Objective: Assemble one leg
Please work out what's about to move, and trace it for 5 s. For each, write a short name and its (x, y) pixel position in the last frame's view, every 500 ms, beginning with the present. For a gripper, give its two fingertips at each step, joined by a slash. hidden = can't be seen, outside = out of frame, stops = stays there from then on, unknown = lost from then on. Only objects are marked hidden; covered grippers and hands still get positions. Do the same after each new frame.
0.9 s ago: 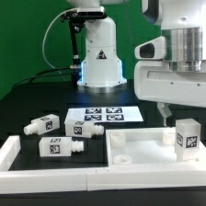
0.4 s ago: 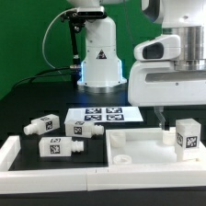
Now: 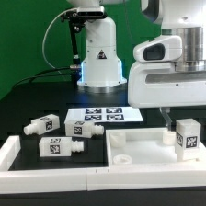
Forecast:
gripper: (173, 131)/(204, 129) (180, 130)/(197, 132) (183, 128)/(191, 133) (180, 125)/(196, 134) (177, 123)/outside (165, 134)/(203, 134) (175, 133)/(194, 134) (180, 133)/(196, 136) (186, 132)/(191, 137) (188, 132)/(189, 138) (183, 121)/(204, 130)

